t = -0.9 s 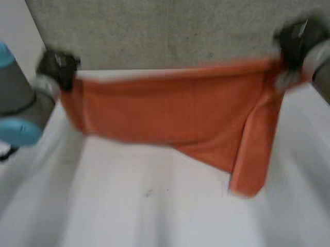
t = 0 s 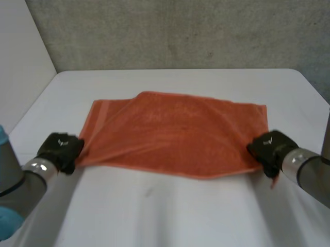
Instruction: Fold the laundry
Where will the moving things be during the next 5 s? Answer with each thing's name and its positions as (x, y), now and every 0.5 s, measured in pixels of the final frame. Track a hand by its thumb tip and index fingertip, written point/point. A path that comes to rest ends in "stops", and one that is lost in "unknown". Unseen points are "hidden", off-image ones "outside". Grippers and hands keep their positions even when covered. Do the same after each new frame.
orange towel: (176, 135) (176, 148) (177, 137) (180, 136) (192, 138) (203, 139) (208, 141) (183, 141) (178, 141) stops
left robot hand: (71, 169)/(81, 147) (69, 153)/(83, 129) (86, 120)/(96, 92) (84, 119)/(95, 79) (86, 130)/(97, 90) (89, 141)/(99, 100) (94, 150)/(105, 108) (110, 149)/(125, 107) (146, 151)/(161, 111) (121, 144)/(132, 104) (107, 146)/(116, 103)
right robot hand: (269, 173)/(250, 150) (280, 155)/(261, 134) (260, 120)/(252, 98) (283, 123)/(274, 82) (269, 117)/(259, 82) (256, 110)/(244, 81) (244, 113)/(230, 88) (231, 159)/(214, 122) (237, 177)/(220, 138) (236, 170)/(223, 140) (205, 148)/(189, 124)

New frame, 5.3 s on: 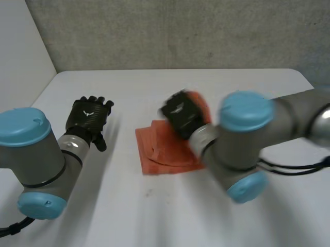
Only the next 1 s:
left robot hand: (103, 149)/(111, 104) (136, 128)/(143, 79) (152, 163)/(156, 125)
right robot hand: (182, 134)/(163, 112) (185, 138)/(168, 95) (188, 157)/(179, 121)

